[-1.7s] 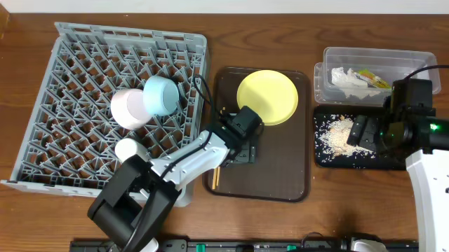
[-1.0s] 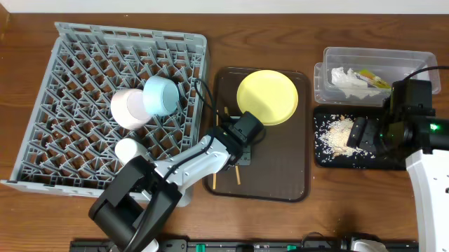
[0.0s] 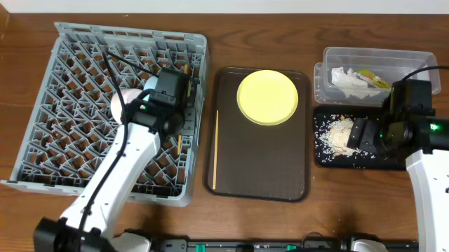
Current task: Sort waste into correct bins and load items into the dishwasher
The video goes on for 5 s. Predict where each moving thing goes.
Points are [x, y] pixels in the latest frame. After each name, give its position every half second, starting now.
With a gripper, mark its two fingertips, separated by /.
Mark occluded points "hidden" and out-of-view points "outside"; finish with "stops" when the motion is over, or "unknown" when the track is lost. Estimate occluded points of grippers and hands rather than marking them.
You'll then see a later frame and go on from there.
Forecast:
wooden chopstick: [215, 150] [215, 150] [215, 150] [218, 149] [220, 149] [211, 142] [199, 134] [189, 127] stops
yellow plate: [267, 97] [267, 97] [267, 97] [267, 97] [267, 97] [267, 97] [267, 97] [267, 97] [267, 97] [267, 97] [258, 106]
left gripper: [180, 115]/[186, 115] [194, 123]/[203, 124] [208, 132]/[220, 133] [212, 137]/[222, 138] [217, 142]/[224, 143] [208, 134]/[215, 135] [196, 122]/[204, 123] [182, 112]/[196, 113] [234, 115]/[243, 121] [274, 118]/[280, 127] [265, 124]/[268, 131]

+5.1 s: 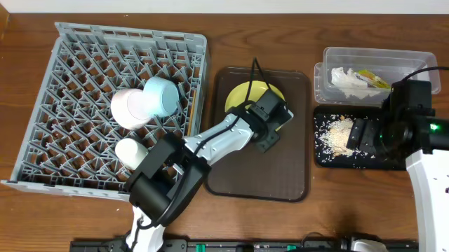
yellow plate: [255, 109] [244, 114] [223, 100] [202, 86] [186, 83] [174, 88] [194, 81] stops
left gripper: [262, 126]/[266, 132] [259, 127]/[262, 132] [234, 102]/[238, 107] [209, 78]/[213, 81] [191, 70]/[195, 74] [176, 73]/[181, 78] [154, 85]/[158, 106] [145, 119]/[151, 143] [151, 155]/[154, 187] [152, 162]/[154, 196] [152, 162]/[154, 196]
right gripper: [356, 120]/[349, 148] [356, 120]/[349, 148] [356, 120]/[349, 148] [356, 120]/[349, 148] [353, 116]/[347, 143] [348, 108]/[342, 135] [326, 94]/[325, 122] [326, 106]/[323, 133] [343, 149]/[337, 179] [344, 170]/[340, 200] [347, 160]/[341, 193]

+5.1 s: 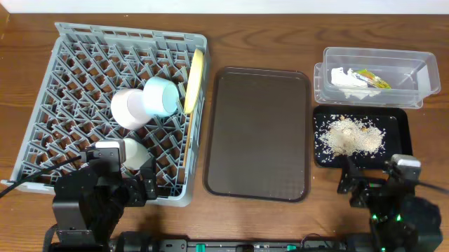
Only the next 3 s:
left gripper: [152, 162]/[154, 196] [152, 162]/[154, 196] [152, 162]/[154, 196] [152, 162]/[154, 196] [152, 161]/[155, 197] [140, 152]/[161, 169] [129, 142]/[168, 142]
right gripper: [348, 157]/[341, 191] [332, 144]/[375, 143] [324, 146]/[366, 141] stops

